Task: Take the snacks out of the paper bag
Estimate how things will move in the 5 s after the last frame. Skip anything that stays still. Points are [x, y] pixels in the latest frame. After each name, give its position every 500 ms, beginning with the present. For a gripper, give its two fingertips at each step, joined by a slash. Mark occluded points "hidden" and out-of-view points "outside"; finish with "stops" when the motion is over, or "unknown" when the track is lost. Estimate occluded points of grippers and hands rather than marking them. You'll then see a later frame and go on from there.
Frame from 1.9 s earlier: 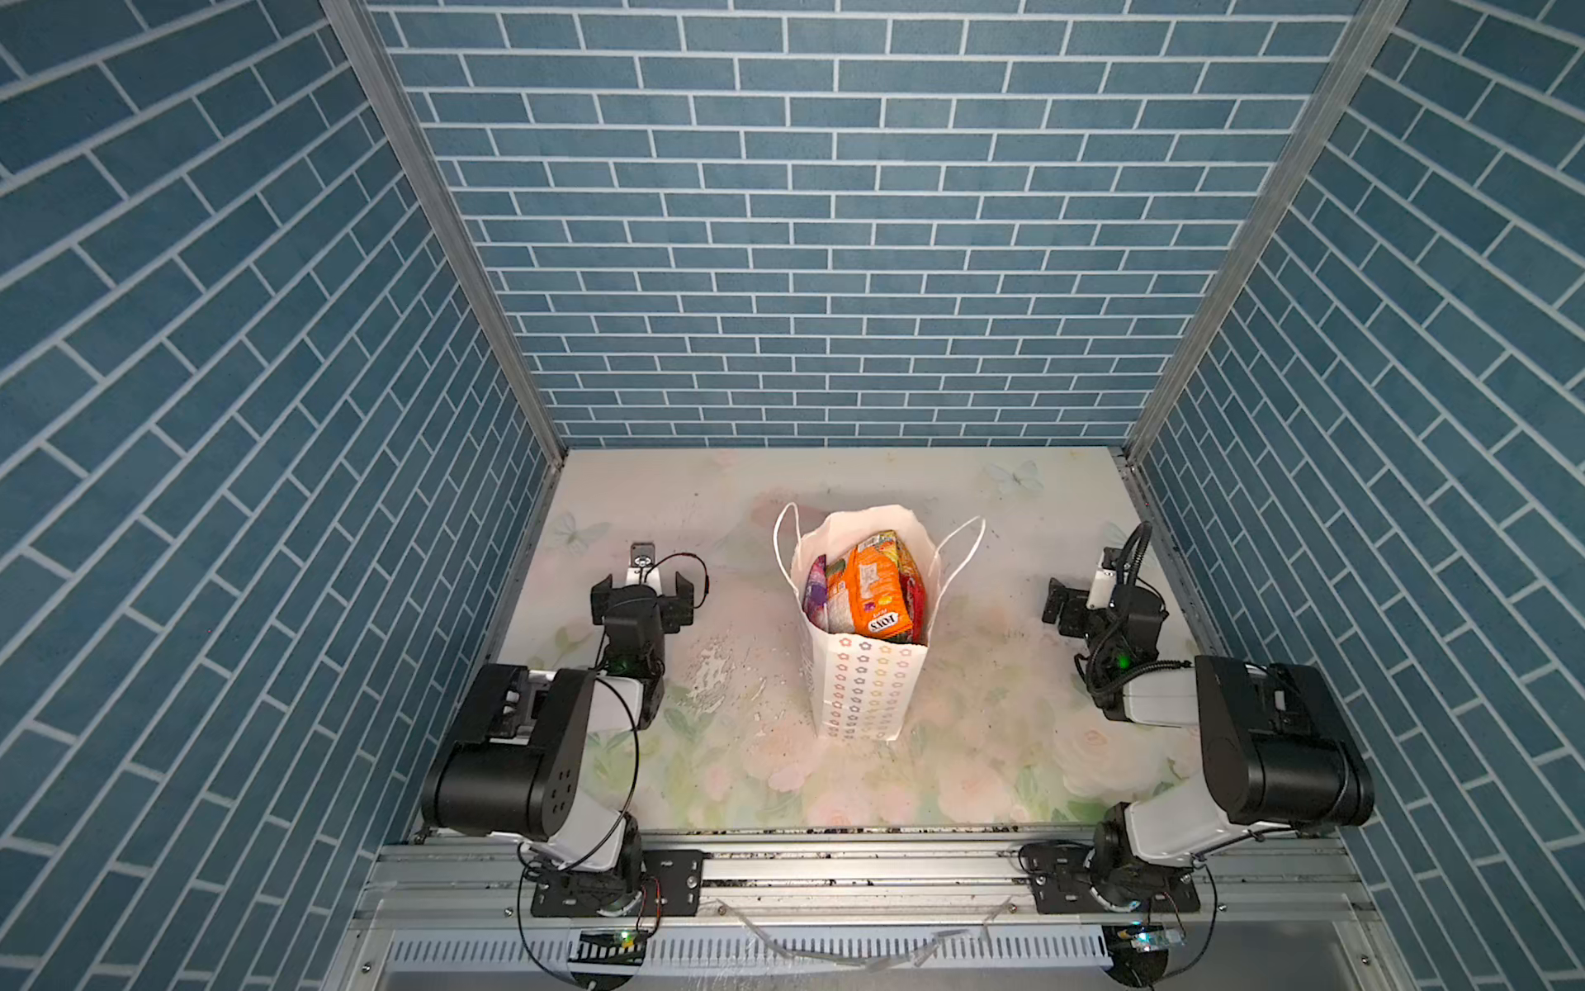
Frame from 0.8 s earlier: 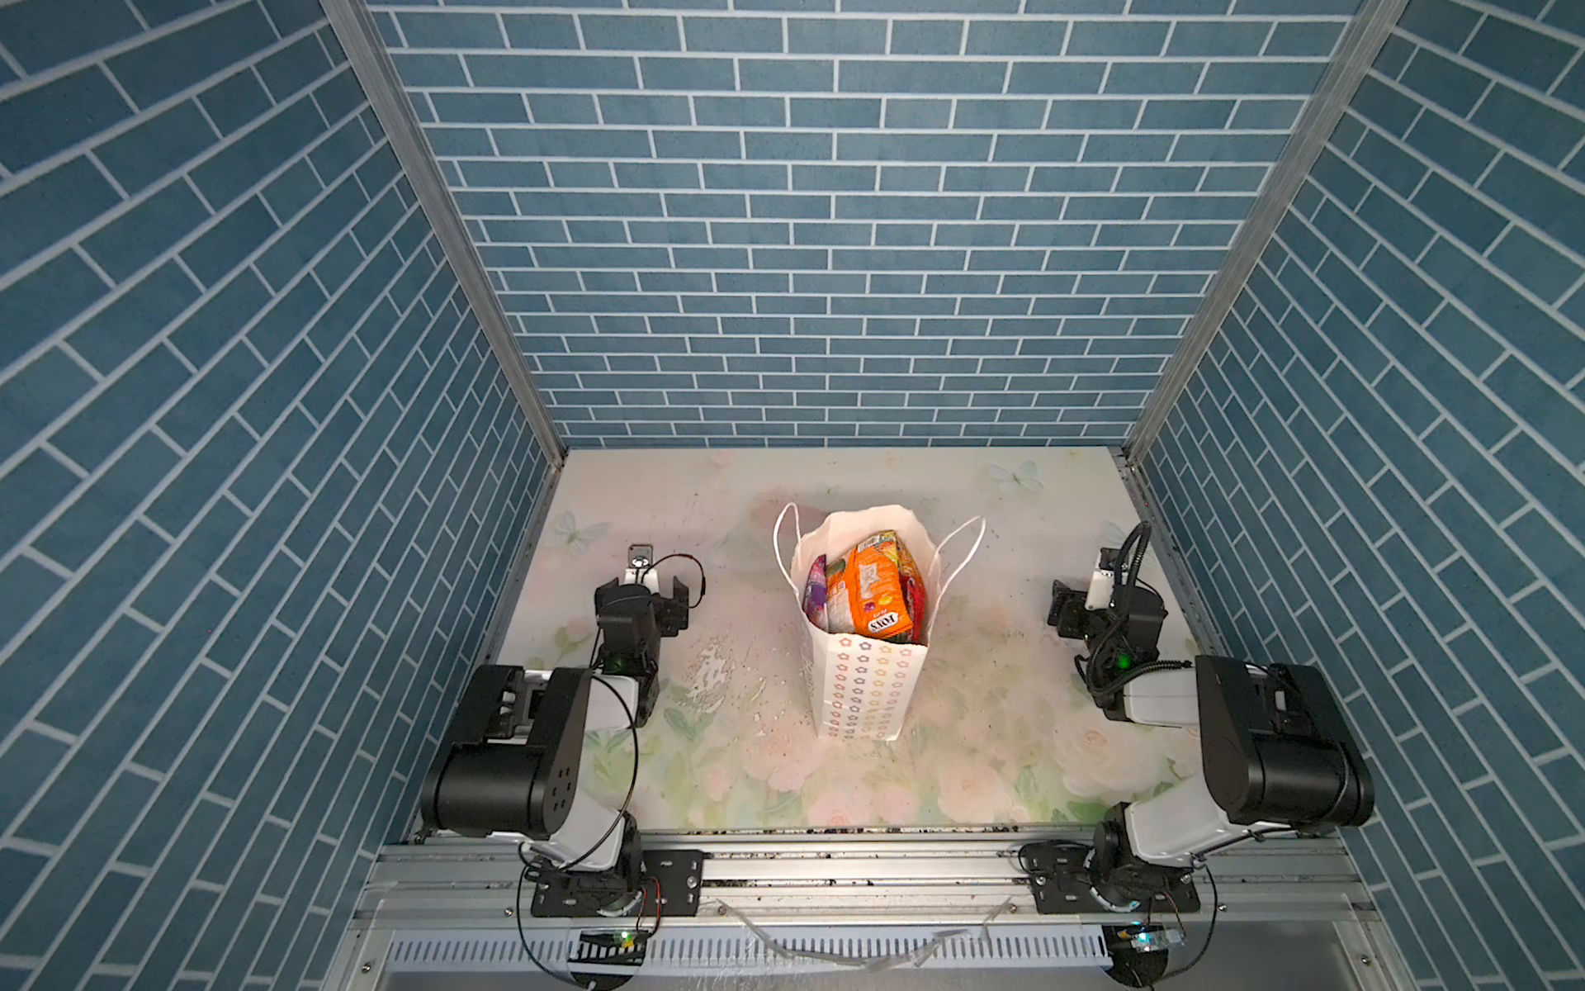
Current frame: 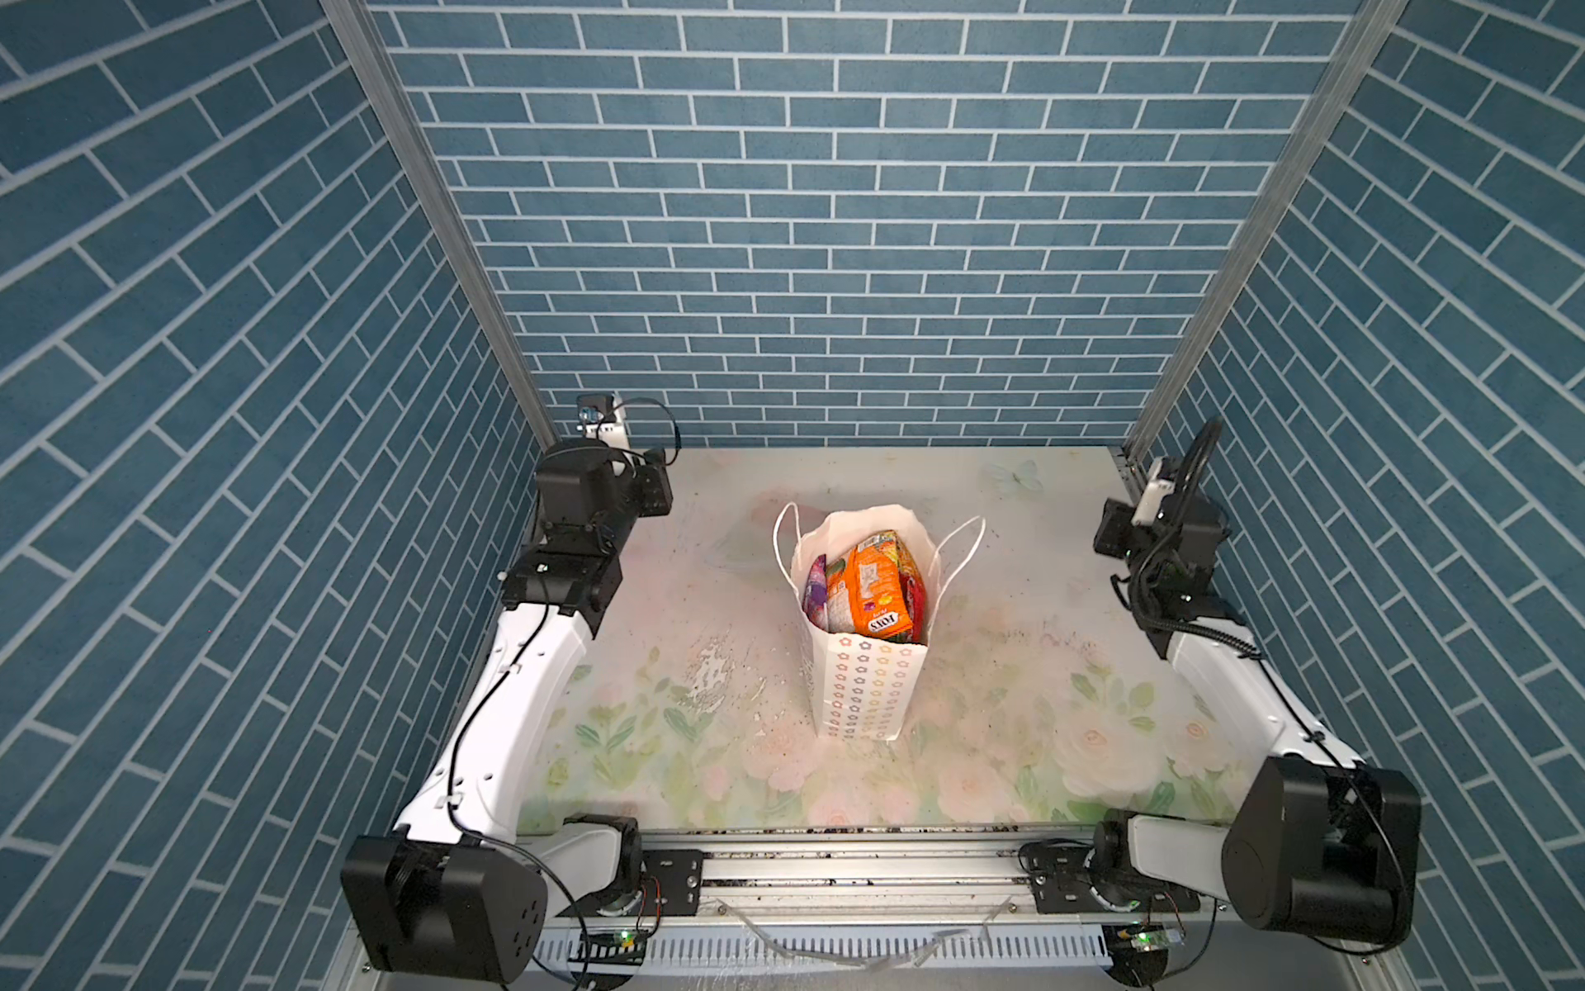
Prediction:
orange Fox's candy packet: [877, 587] [877, 587] [877, 587] [877, 587] [877, 587] [877, 588] [877, 589] [877, 590] [875, 581] [873, 571] [879, 541]
robot's left gripper: [626, 455]/[663, 452] [624, 460]/[662, 457] [657, 474]/[692, 474] [673, 467]/[708, 468] stops
robot's right gripper: [1109, 505]/[1139, 512] [1018, 385]/[1048, 385] [868, 497]/[893, 488] [898, 564]/[922, 554] [886, 574]/[907, 565] [881, 578]/[902, 569] [878, 581]/[900, 572] [881, 582]/[893, 577] [885, 580]/[885, 580] [877, 560]/[877, 560] [877, 516]/[877, 516]

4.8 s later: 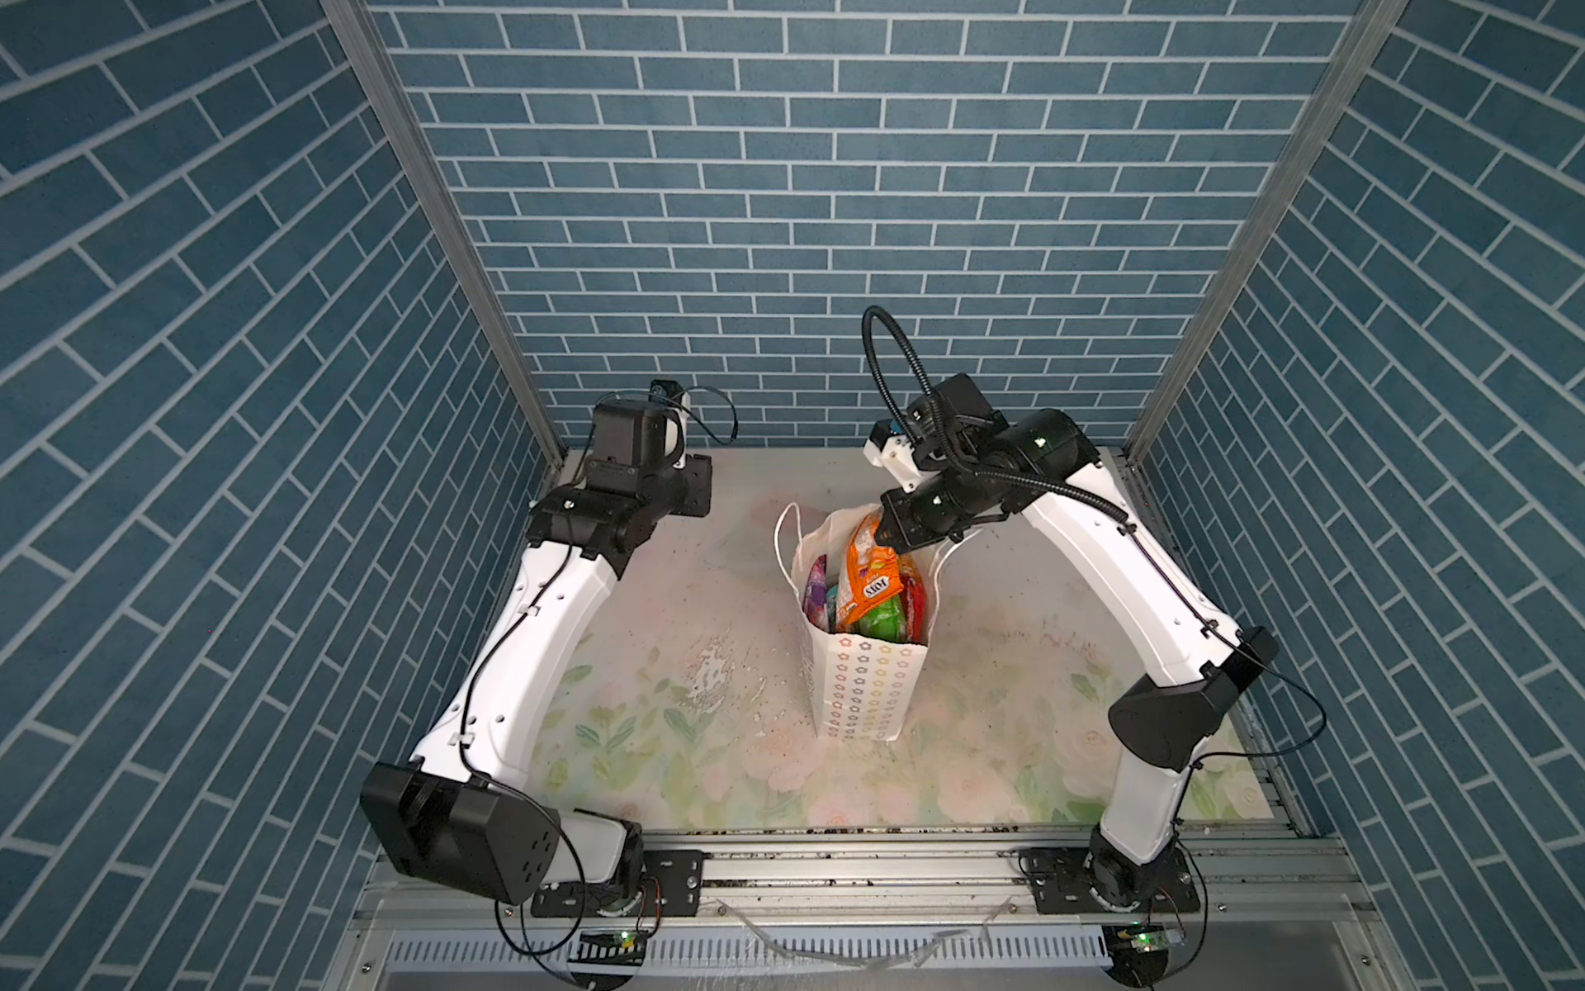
orange Fox's candy packet: [872, 565] [891, 504] [922, 466] [1002, 520] [1027, 584] [1013, 606] [986, 609] [958, 610] [942, 611] stops
robot's left gripper: [678, 468]/[710, 471] [680, 468]/[712, 471] [680, 468]/[713, 471] [678, 464]/[711, 468] [683, 465]/[716, 469] [682, 465]/[714, 469] [682, 466]/[714, 470] [682, 474]/[713, 477] [685, 491]/[715, 495] [747, 535]/[779, 543] [771, 549]/[801, 556]
robot's right gripper: [880, 539]/[880, 539] [881, 493]/[881, 493] [935, 435]/[935, 435] [1022, 486]/[1022, 486] [1039, 565]/[1039, 565] [1016, 577]/[1016, 577] [975, 578]/[976, 578] [946, 576]/[952, 575] [963, 570]/[970, 570] [993, 529]/[999, 530] [993, 534]/[999, 535]

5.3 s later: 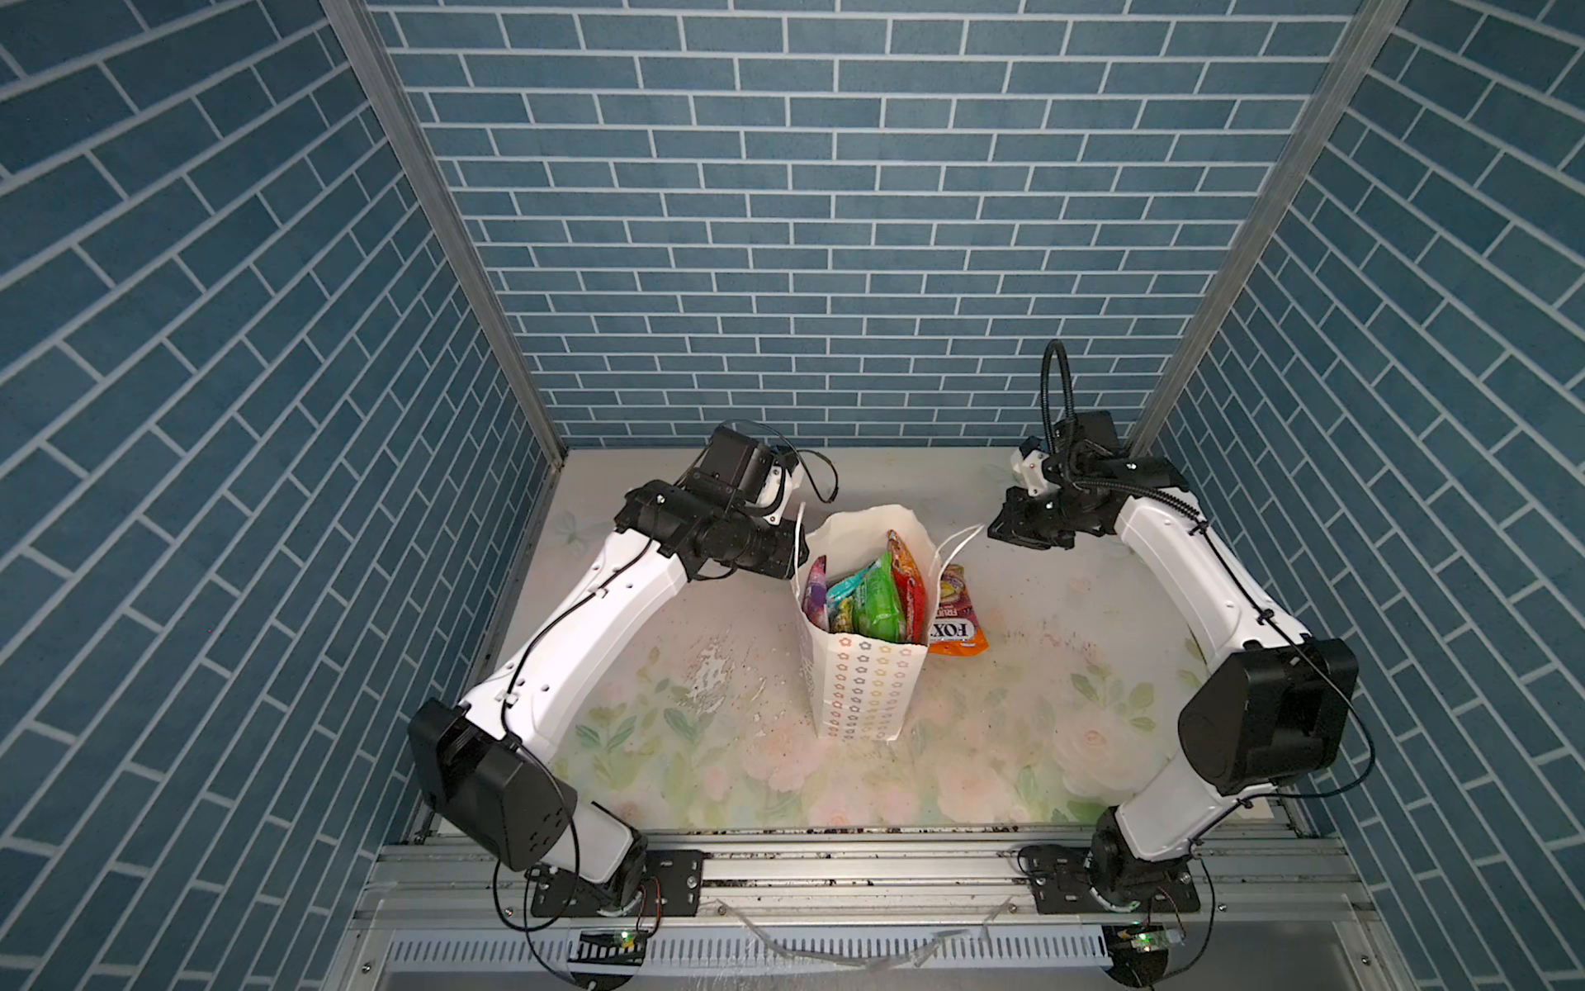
white paper bag: [867, 624] [859, 617] [841, 598] [822, 580] [813, 566] [804, 552] stops
purple Fox's candy packet: [817, 597] [815, 589] [807, 566] [799, 543] [791, 532] [784, 523] stops
robot's left gripper: [784, 551]/[808, 556] [808, 544]/[809, 544] [805, 531]/[806, 532] [798, 487]/[798, 488] [788, 458]/[789, 458] [760, 448]/[777, 453] [735, 439]/[759, 445] [686, 456]/[712, 463] [754, 475]/[777, 483] [737, 463]/[763, 473] [731, 463]/[756, 473]
robot's right gripper: [990, 533]/[996, 535] [954, 607]/[957, 607] [924, 630]/[926, 631] [886, 578]/[887, 578] [870, 541]/[872, 542] [913, 506]/[919, 508] [933, 474]/[940, 474] [923, 416]/[929, 416] [841, 423]/[845, 423] [824, 454]/[828, 454] [826, 468]/[831, 467]

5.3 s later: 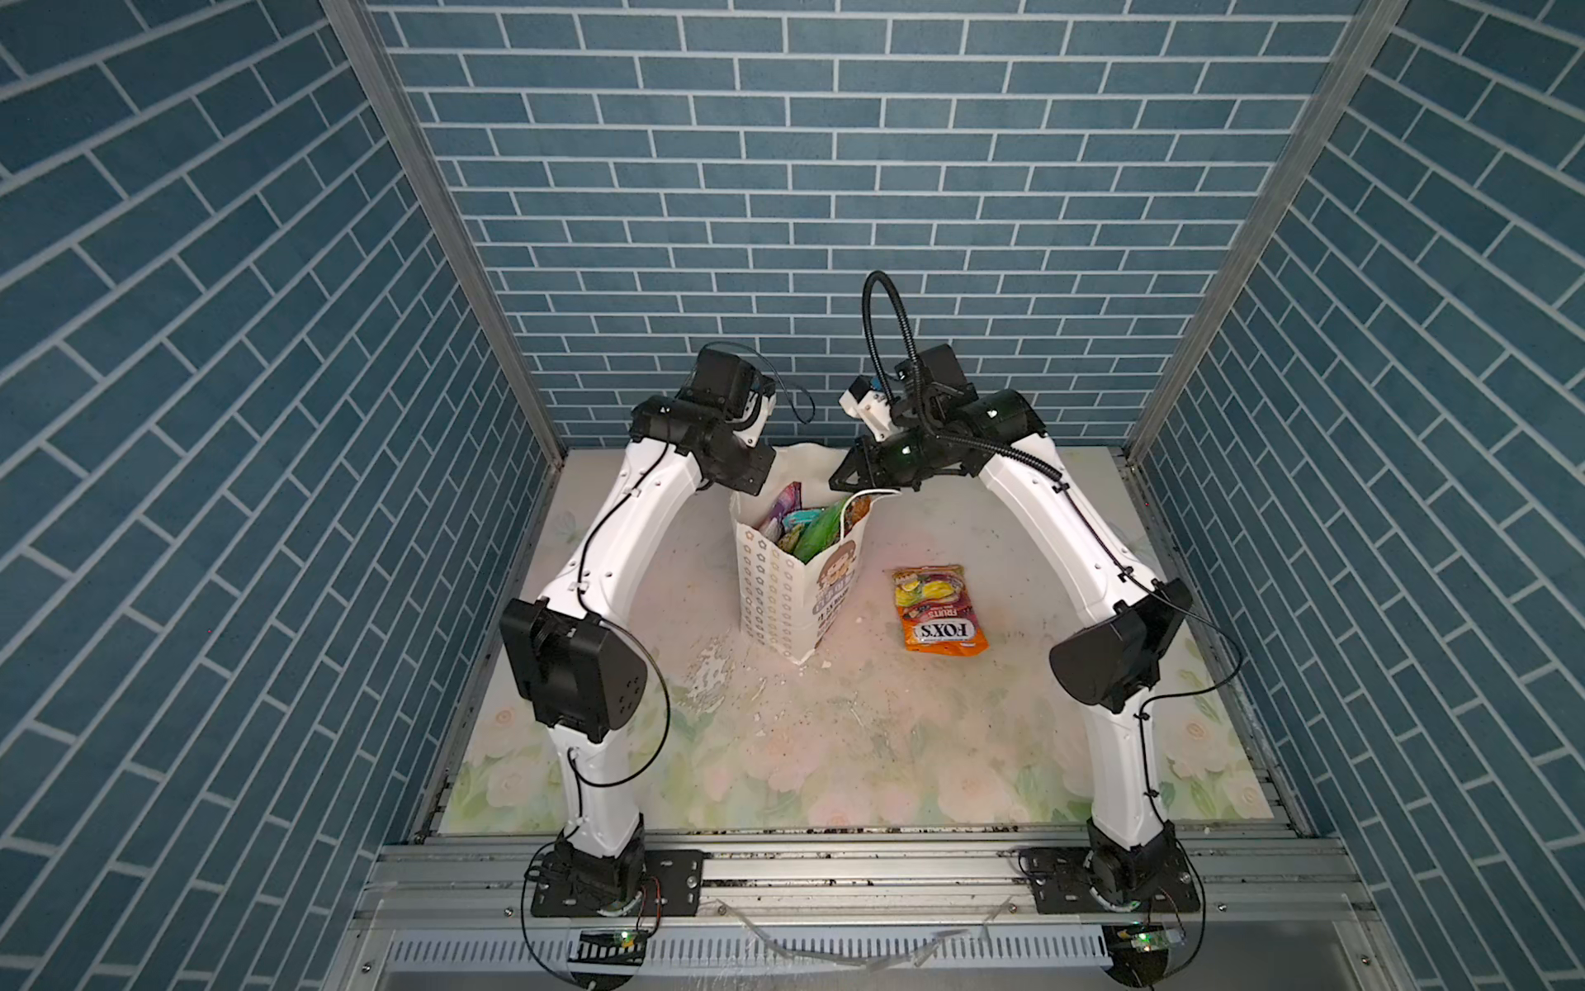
white paper bag: [800, 545] [816, 563] [832, 581] stops
purple Fox's candy packet: [780, 518] [801, 541] [823, 565] hidden hidden hidden hidden hidden [852, 562] [853, 555] [858, 542]
robot's left gripper: [749, 471]/[749, 471] [779, 472]/[779, 472] [859, 529]/[860, 529] [869, 542]/[869, 542] [883, 539]/[883, 539] [886, 537]/[887, 537] [881, 534]/[881, 534] [875, 529]/[875, 529] [866, 523]/[866, 523] [856, 516]/[857, 517] [850, 514]/[851, 514]
robot's right gripper: [829, 486]/[834, 485] [864, 544]/[869, 544] [894, 590]/[900, 590] [900, 575]/[908, 577] [881, 570]/[889, 573] [859, 557]/[871, 562] [850, 546]/[862, 552] [848, 540]/[852, 543] [853, 540]/[853, 540] [866, 534]/[866, 534] [880, 527]/[880, 527]

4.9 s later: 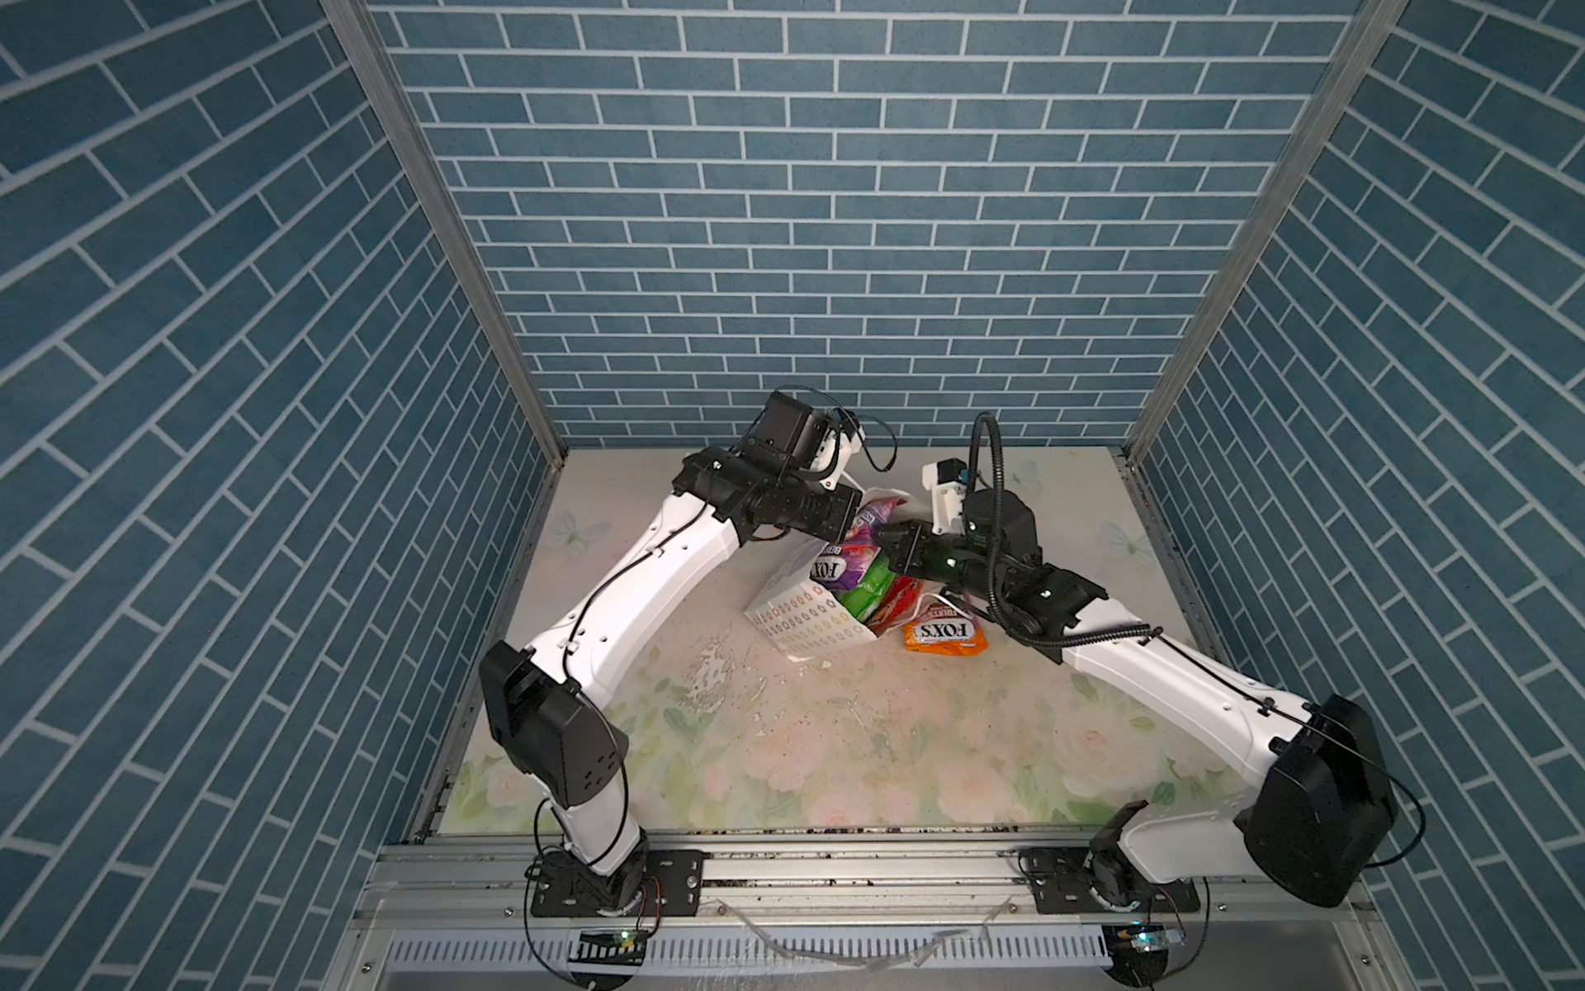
purple Fox's candy packet: [854, 545] [872, 530] [878, 513] [921, 474] [994, 488] [1007, 534] [1008, 538] [999, 538] [996, 575] [999, 587] [1004, 592]
robot's right gripper: [875, 530]/[875, 530] [892, 506]/[892, 506] [894, 490]/[894, 490] [941, 442]/[941, 442] [1028, 467]/[1028, 467] [1036, 521]/[1036, 521] [1027, 501]/[1027, 501] [1014, 535]/[1014, 535] [1029, 578]/[1029, 578] [1037, 596]/[1043, 599] [1049, 567]/[1057, 572]

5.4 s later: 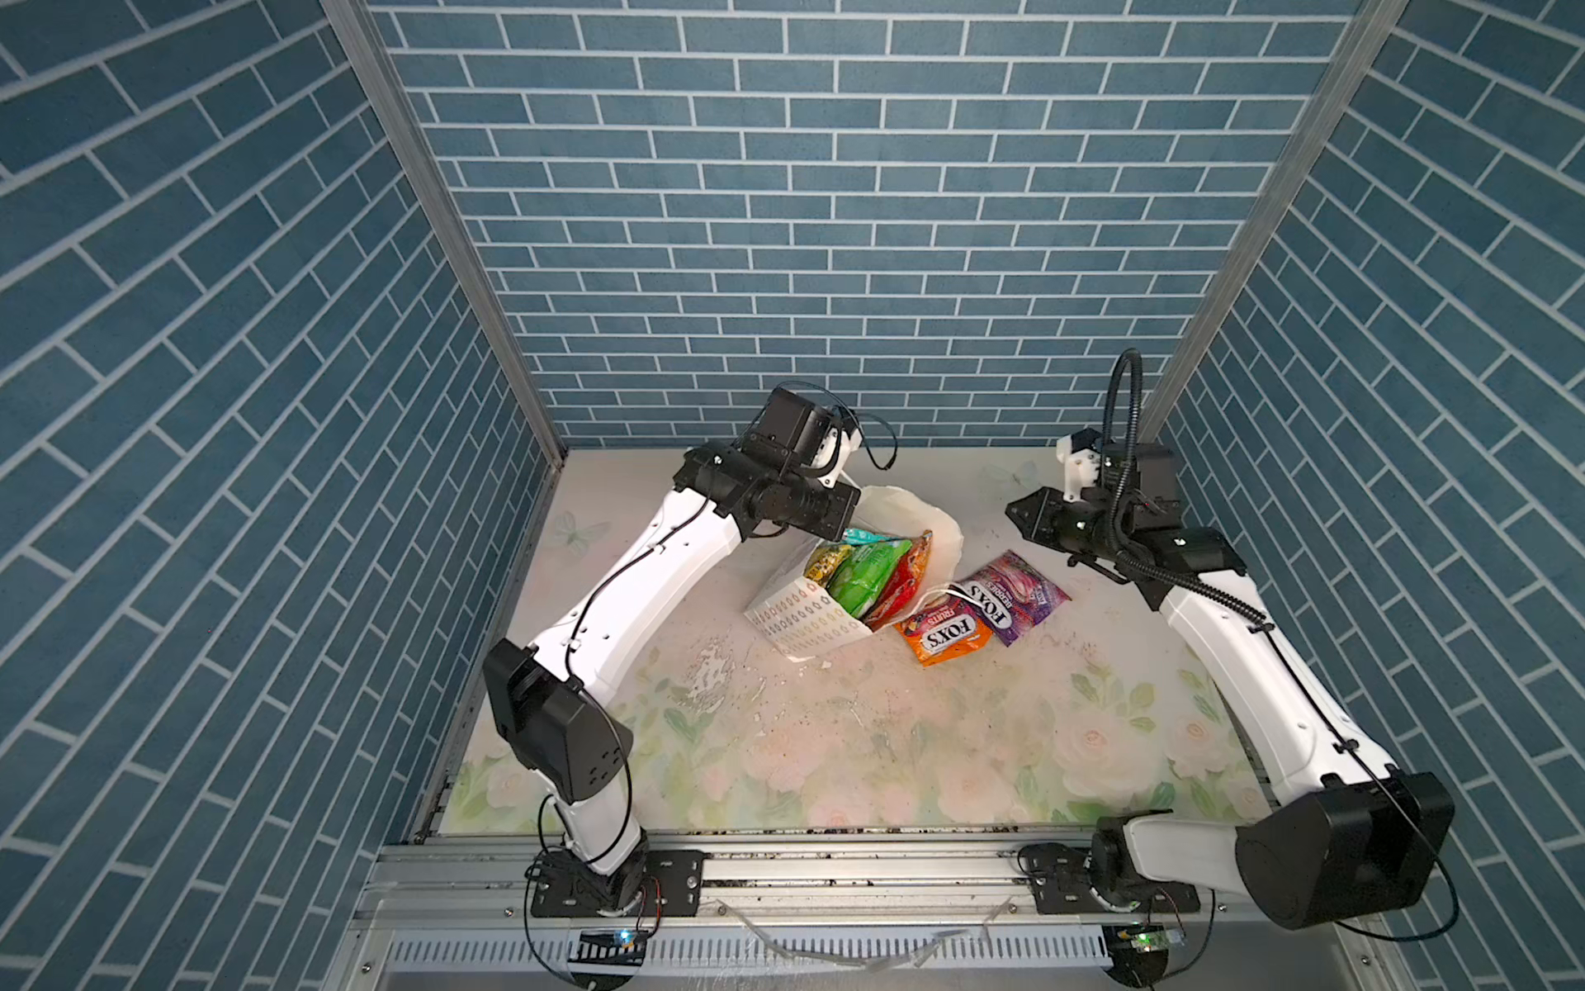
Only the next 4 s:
robot's right gripper: [1010, 509]/[1017, 512] [912, 507]/[917, 508] [863, 543]/[868, 544] [863, 553]/[871, 555] [855, 548]/[863, 550] [847, 549]/[856, 552] [845, 547]/[852, 549] [844, 542]/[844, 542] [853, 537]/[853, 537]

